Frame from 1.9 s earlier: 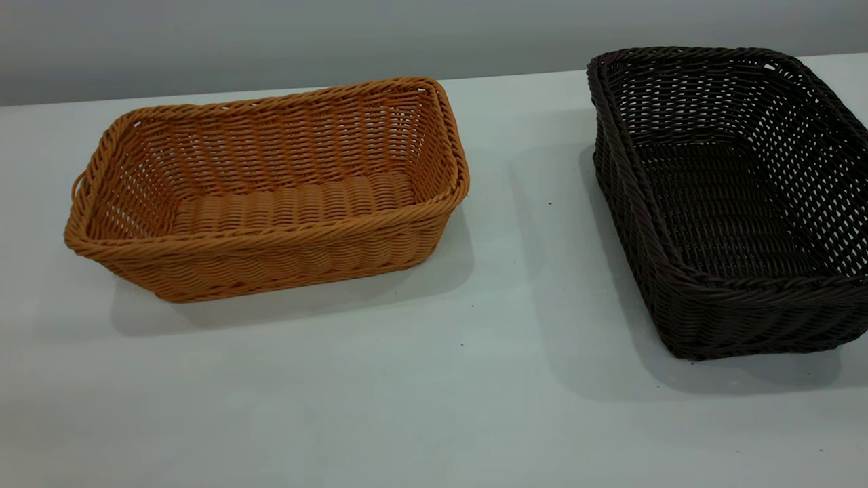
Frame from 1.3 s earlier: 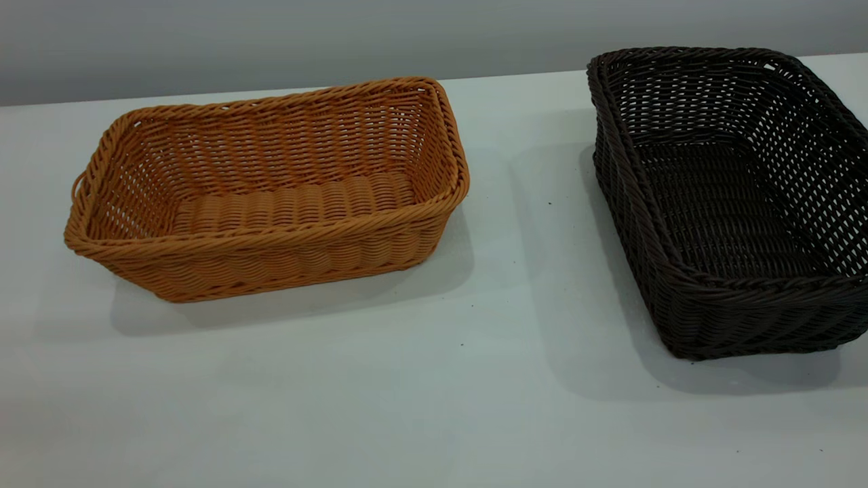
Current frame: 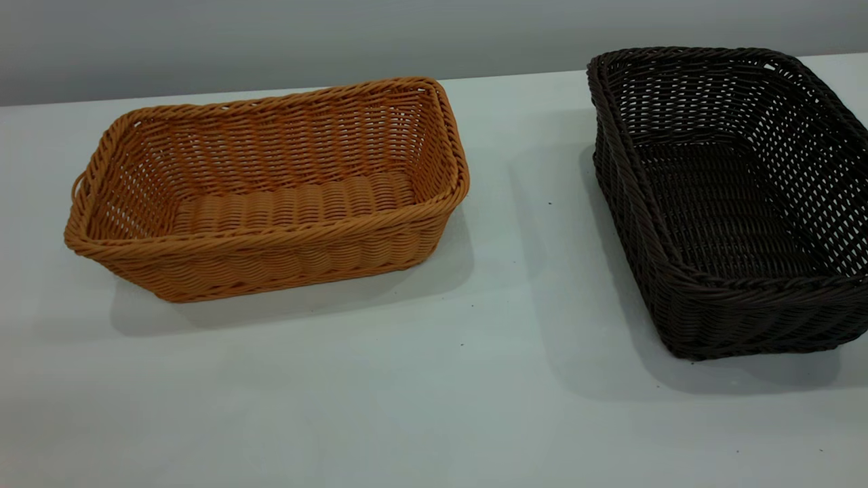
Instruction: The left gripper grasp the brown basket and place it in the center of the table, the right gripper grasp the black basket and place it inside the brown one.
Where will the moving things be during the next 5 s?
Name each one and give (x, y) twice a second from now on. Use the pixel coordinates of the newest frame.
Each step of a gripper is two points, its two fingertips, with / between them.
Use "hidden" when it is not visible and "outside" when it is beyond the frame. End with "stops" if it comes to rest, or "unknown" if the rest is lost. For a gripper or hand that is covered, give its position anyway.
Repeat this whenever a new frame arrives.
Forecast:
brown wicker basket: (271, 190) (271, 190) (271, 190) (271, 190) (271, 190) (271, 190) (271, 190) (271, 190) (272, 193) (297, 201) (357, 218)
robot's left gripper: outside outside outside outside outside (19, 106)/(37, 156) (124, 189)/(135, 237) (227, 220)/(231, 273) (252, 265)/(256, 307) (262, 282)/(262, 292) (329, 313)/(327, 324)

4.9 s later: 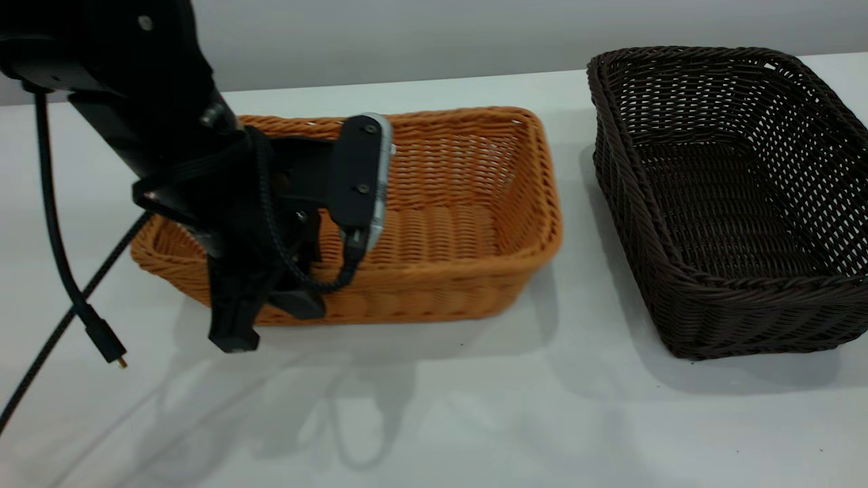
brown wicker basket: (350, 216) (378, 226) (376, 218) (403, 226) stops
robot's left gripper: (318, 306)/(316, 317) (339, 319)/(337, 330) (346, 306)/(346, 316) (360, 317)/(359, 328) (378, 322)/(377, 333) (373, 322)/(372, 351) (377, 290)/(376, 346) (361, 213)/(363, 274) (352, 48)/(383, 105) outside/(381, 47) outside/(384, 42)

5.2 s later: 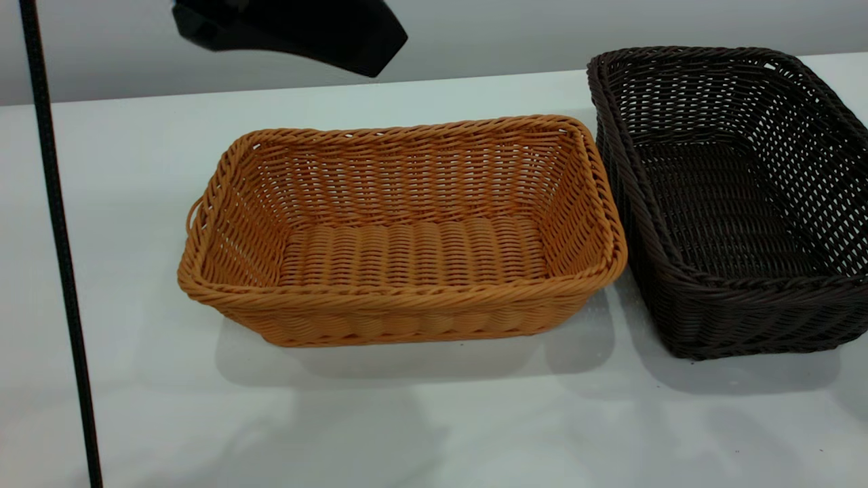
black wicker basket: (738, 199) (738, 199) (738, 198) (737, 195) (736, 191) (725, 185) (723, 172) (785, 141) (822, 74) (734, 65) (576, 51)
robot's left gripper: outside/(382, 49) outside/(382, 48) outside/(382, 48) outside/(381, 52) (344, 0)/(380, 54) (334, 38)/(365, 94) (330, 48)/(358, 105) (333, 41)/(361, 98) outside outside outside
robot's right gripper: outside (836, 231)/(867, 294) (833, 284)/(864, 338) (797, 248)/(826, 298) (804, 289)/(831, 336) (784, 275)/(804, 308) (799, 276)/(807, 289) outside outside outside (781, 23)/(796, 28)

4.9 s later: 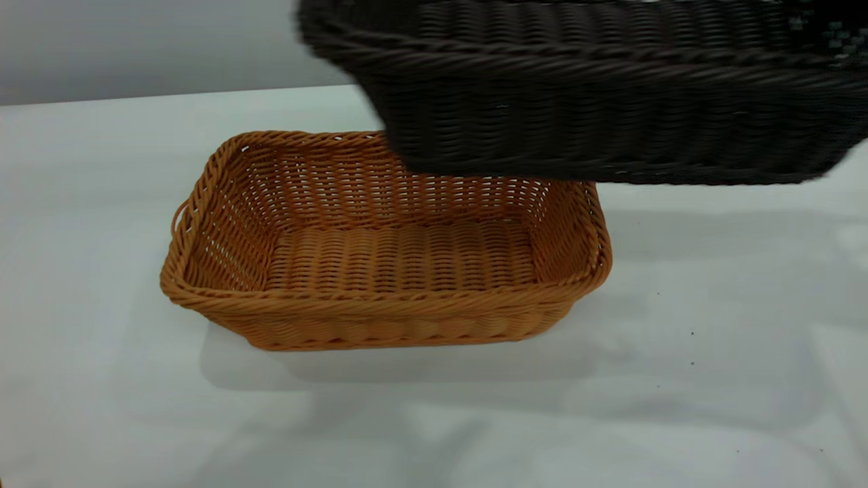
black wicker basket: (599, 47) (451, 71) (336, 85) (343, 104) (358, 137) (365, 153) (373, 168) (372, 179) (380, 188) (385, 194) (385, 194)
robot's right gripper: (811, 12)/(827, 18) (622, 77)/(636, 82) (536, 74)/(550, 79) (533, 97)/(546, 102) (534, 134)/(547, 139) (540, 159)/(553, 162) (540, 158)/(552, 162) (534, 157)/(551, 162) (519, 153)/(567, 166) (557, 141)/(609, 148) (574, 45)/(630, 51)

